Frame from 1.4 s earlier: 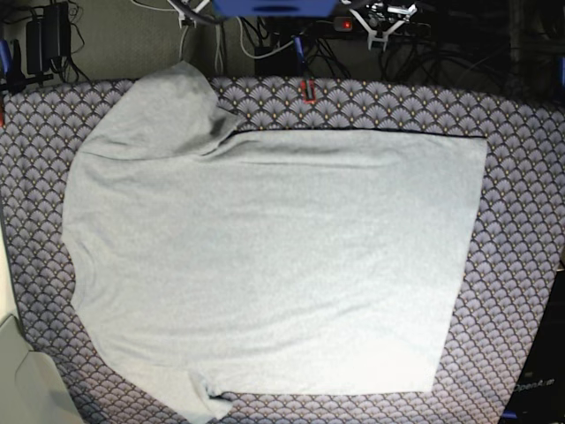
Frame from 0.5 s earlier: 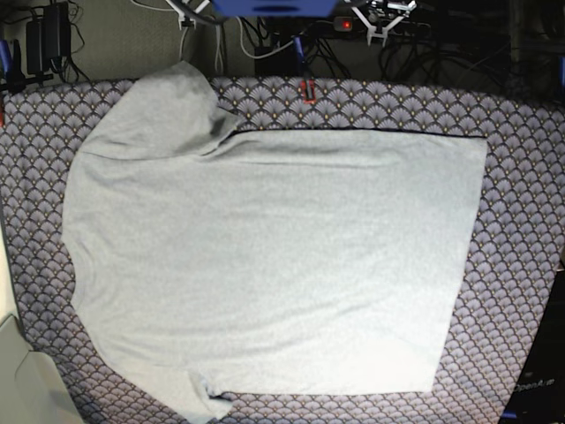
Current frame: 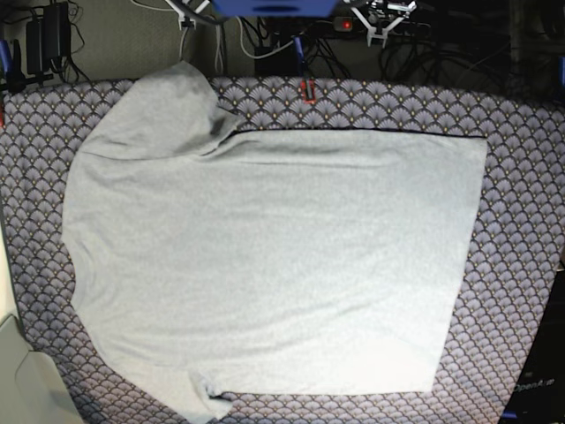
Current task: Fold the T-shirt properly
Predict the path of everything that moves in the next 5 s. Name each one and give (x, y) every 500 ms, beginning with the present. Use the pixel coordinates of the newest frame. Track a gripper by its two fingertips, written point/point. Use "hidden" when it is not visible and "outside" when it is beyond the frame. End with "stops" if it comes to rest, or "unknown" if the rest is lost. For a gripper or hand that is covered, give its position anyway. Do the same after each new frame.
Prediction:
robot's left gripper: (368, 5)/(368, 5) (368, 5)/(368, 5) (368, 5)/(368, 5) (374, 21)/(373, 21) (406, 38)/(406, 38) (448, 79)/(448, 79) (489, 92)/(472, 93) (490, 110)/(464, 113) (492, 118)/(466, 121) (506, 121)/(480, 125) (502, 122)/(477, 127)
robot's right gripper: outside outside outside (193, 2)/(192, 2) (167, 22)/(166, 22) (137, 60)/(135, 60) (141, 112)/(121, 111) (135, 120)/(116, 116) (128, 114)/(111, 109) (151, 117)/(133, 113) (153, 114)/(152, 114)

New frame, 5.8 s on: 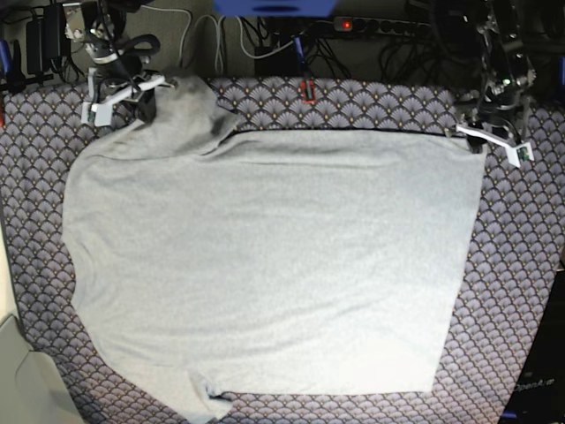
light grey T-shirt: (261, 251) (261, 252) (261, 252) (260, 258) (259, 285) (261, 299) (263, 313) stops
robot's left gripper: (493, 142)/(471, 150) (478, 150)/(456, 158) (465, 158)/(464, 158) (473, 187)/(471, 188) (478, 247)/(477, 247) (461, 307)/(459, 308) (465, 307)/(463, 308) (458, 318)/(456, 318) (477, 315)/(453, 320) (486, 283)/(446, 288) (486, 248)/(449, 258)
robot's right gripper: (153, 114)/(152, 114) (153, 114)/(152, 114) (154, 114)/(152, 114) (148, 125)/(146, 125) (106, 230)/(104, 230) (114, 296)/(112, 296) (118, 296)/(117, 296) (120, 303)/(119, 304) (124, 303)/(108, 303) (85, 280)/(64, 276) (82, 238)/(62, 234)

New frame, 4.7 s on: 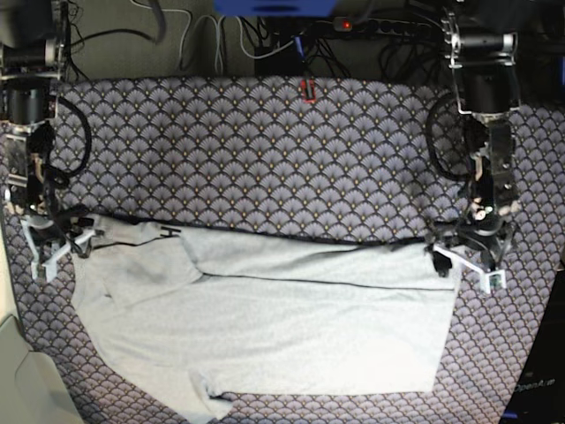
light grey T-shirt: (261, 314) (261, 314) (261, 314) (261, 314) (260, 306) (259, 297) (264, 258) (269, 224) (271, 216) stops
robot's left gripper: (478, 265)/(440, 274) (487, 241)/(450, 251) (479, 242)/(443, 253) (470, 246)/(434, 259) (450, 256)/(448, 257) (456, 240)/(454, 241) (495, 192)/(493, 192) (491, 145)/(489, 146) (495, 134)/(494, 135) (510, 132)/(486, 139) (545, 157)/(518, 170)
robot's right gripper: (89, 258)/(68, 255) (83, 235)/(63, 231) (84, 232)/(80, 231) (84, 229)/(80, 228) (84, 227)/(80, 226) (93, 203)/(89, 202) (79, 165)/(75, 165) (75, 141)/(71, 142) (77, 135)/(73, 135) (77, 133)/(59, 134) (57, 151)/(35, 152)

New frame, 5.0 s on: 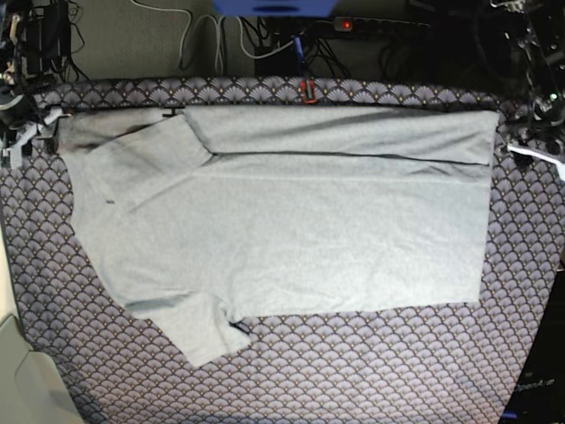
light grey T-shirt: (271, 215) (271, 215) (271, 215) (271, 215) (271, 215) (271, 215) (271, 215) (271, 215) (270, 211) (271, 198) (273, 182)
robot's left gripper: (545, 157)/(518, 170) (547, 205)/(521, 221) (506, 270)/(478, 283) (497, 277)/(471, 290) (498, 278)/(471, 292) (494, 277)/(467, 291) (487, 268)/(461, 281) (478, 273)/(470, 277) (480, 281)/(478, 281) (489, 261)/(487, 262) (510, 231)/(509, 232)
robot's right gripper: (57, 151)/(35, 152) (75, 251)/(52, 252) (109, 285)/(89, 285) (115, 280)/(94, 280) (115, 275)/(110, 275) (114, 272)/(112, 272) (114, 272)/(112, 272) (114, 272)/(112, 272) (113, 262)/(111, 262) (90, 248)/(88, 249) (87, 209)/(85, 209)

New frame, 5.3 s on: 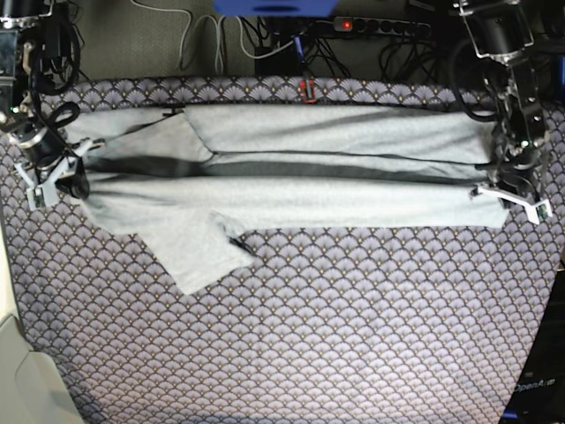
light grey T-shirt: (273, 175) (273, 171) (273, 168) (273, 165) stops
robot's left gripper: (505, 207)/(503, 207) (506, 198)/(504, 198) (506, 199)/(504, 199) (505, 192)/(503, 193) (500, 180)/(498, 180) (500, 172)/(485, 179) (508, 172)/(493, 180) stops
robot's right gripper: (88, 195)/(85, 196) (92, 175)/(90, 175) (93, 166)/(91, 167) (84, 161)/(82, 161) (85, 151)/(83, 152) (91, 149)/(70, 156) (67, 186)/(44, 191) (146, 254)/(125, 263) (176, 246)/(156, 253) (174, 257)/(155, 262) (195, 253)/(176, 259)

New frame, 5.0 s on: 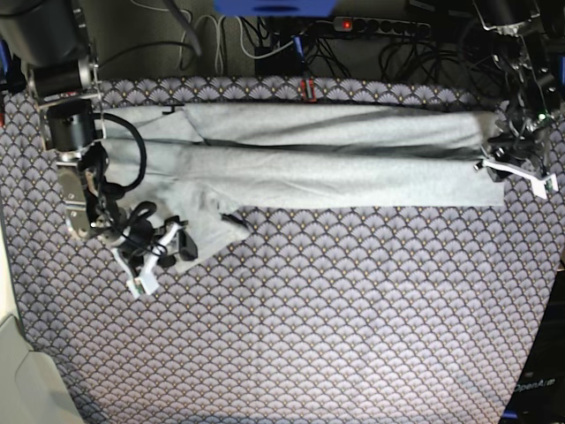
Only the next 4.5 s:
robot's left gripper: (505, 173)/(490, 180) (505, 173)/(490, 180) (505, 172)/(490, 179) (505, 172)/(490, 179) (501, 170)/(486, 177) (507, 179)/(492, 187) (506, 173)/(490, 180) (505, 167)/(489, 175) (504, 160)/(489, 167) (504, 160)/(489, 167)
robot's right gripper: (195, 253)/(176, 259) (186, 255)/(176, 258) (187, 258)/(173, 262) (187, 258)/(169, 263) (186, 251)/(177, 254) (185, 231)/(183, 232) (148, 218)/(146, 219) (134, 164)/(132, 165) (125, 152)/(123, 153) (132, 139)/(130, 140)

